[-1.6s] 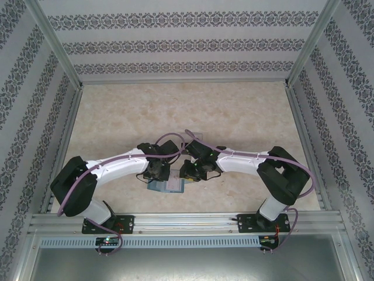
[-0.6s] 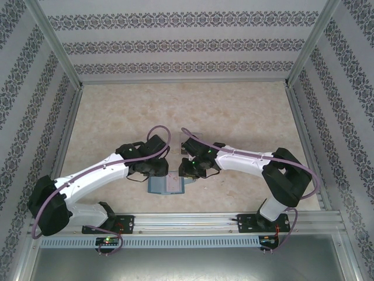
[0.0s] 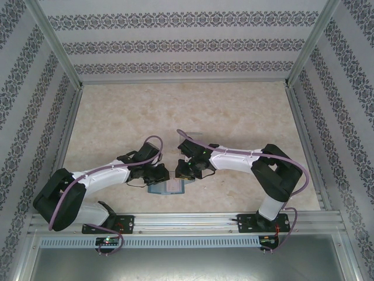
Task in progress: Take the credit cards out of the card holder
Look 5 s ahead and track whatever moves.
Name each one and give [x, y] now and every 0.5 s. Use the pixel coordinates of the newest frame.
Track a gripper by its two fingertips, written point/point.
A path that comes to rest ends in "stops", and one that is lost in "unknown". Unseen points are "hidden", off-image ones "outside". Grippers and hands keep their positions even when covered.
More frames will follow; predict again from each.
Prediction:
pale pink credit card: [174, 181] [174, 181] [174, 181] [172, 181] [171, 181] [170, 181] [170, 181] [166, 181] stops
robot's left gripper: [166, 179]/[168, 178] [167, 180]/[171, 179] [167, 181]/[171, 179] [166, 180]/[169, 179] [164, 179]/[169, 178] [162, 180]/[167, 178] [164, 181]/[167, 180] [162, 178]/[163, 178] [156, 179]/[158, 179] [161, 179]/[163, 178] [161, 178]/[161, 178]

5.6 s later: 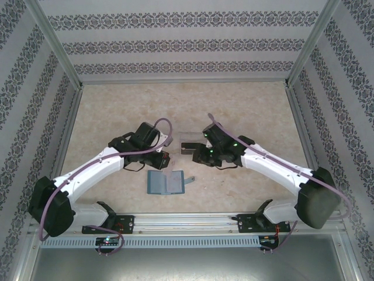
pale pink credit card: [169, 165] [183, 146] [187, 139] stops
robot's left gripper: [168, 162]/[168, 163] [182, 143]/[182, 144] [191, 134]/[191, 135] [191, 130]/[191, 131] [189, 136]/[189, 136] [189, 133]/[189, 137] [188, 121]/[189, 125] [177, 129]/[182, 132] [171, 151]/[177, 152] [166, 172]/[173, 171] [174, 178]/[180, 177]
robot's right gripper: [194, 160]/[198, 161] [217, 160]/[222, 162] [222, 167]/[226, 169] [223, 167]/[228, 169] [222, 169]/[226, 171] [222, 168]/[226, 170] [220, 168]/[224, 170] [203, 169]/[207, 170] [188, 173]/[192, 174] [187, 176]/[190, 177] [188, 179]/[191, 179]

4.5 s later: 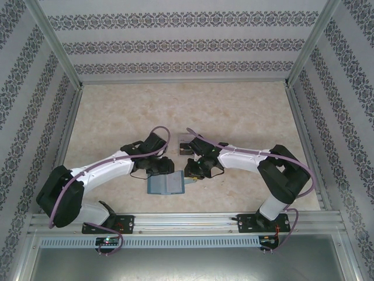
robot's left gripper: [166, 171]/[172, 171] [174, 178]/[179, 177] [179, 182]/[185, 180] [168, 184]/[175, 183] [158, 181]/[167, 181] [159, 181]/[161, 181] [152, 183]/[157, 184] [147, 179]/[152, 180] [145, 169]/[152, 170] [163, 173]/[168, 173] [161, 178]/[166, 177]

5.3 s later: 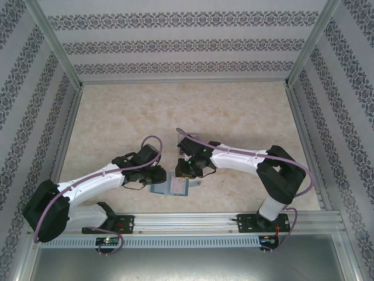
robot's left gripper: [160, 178]/[164, 178] [158, 182]/[163, 181] [160, 181]/[165, 181] [172, 180]/[177, 179] stops

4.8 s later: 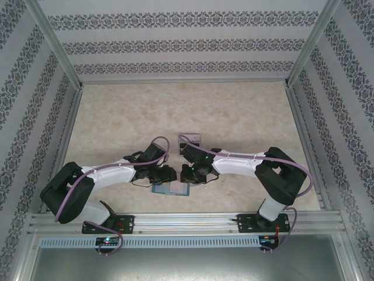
pale pink credit card: [177, 183] [177, 183] [177, 183] [174, 181] [173, 181] [172, 180] [173, 181] [170, 173] [178, 163] [184, 151] [188, 137]
robot's left gripper: [170, 180]/[176, 179] [170, 181]/[175, 180] [171, 181]/[173, 181] [168, 179]/[168, 179] [163, 177]/[164, 177] [167, 176]/[168, 176] [169, 177]/[170, 177] [168, 170]/[169, 170] [173, 164]/[173, 164] [184, 150]/[184, 150] [189, 134]/[189, 135]
robot's right gripper: [183, 181]/[187, 182] [183, 181]/[187, 182] [184, 181]/[187, 182] [184, 181]/[187, 182] [184, 181]/[187, 182] [183, 181]/[186, 182] [183, 181]/[186, 182] [186, 174]/[191, 175] [207, 169]/[212, 171] [223, 168]/[227, 169] [226, 169]/[231, 171]

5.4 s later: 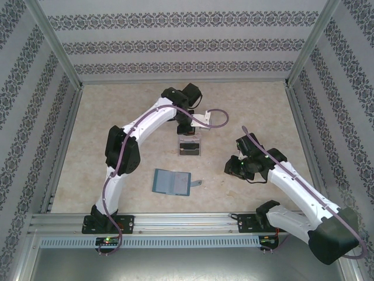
robot's left gripper: [191, 133]/[191, 134] [191, 134]/[191, 135] [188, 135]/[188, 135] [187, 131]/[187, 136] [184, 119]/[186, 124] [171, 134]/[178, 138] [165, 153]/[172, 154] [166, 164]/[173, 163] [175, 171]/[181, 169] [182, 179]/[189, 177] [184, 182]/[191, 180]
robot's right gripper: [227, 171]/[232, 173] [227, 171]/[233, 173] [227, 171]/[232, 173] [227, 171]/[232, 173] [219, 171]/[224, 173] [203, 171]/[208, 173] [191, 174]/[196, 175] [186, 177]/[191, 178] [191, 182]/[195, 182] [194, 184]/[197, 184] [195, 184]/[199, 185]

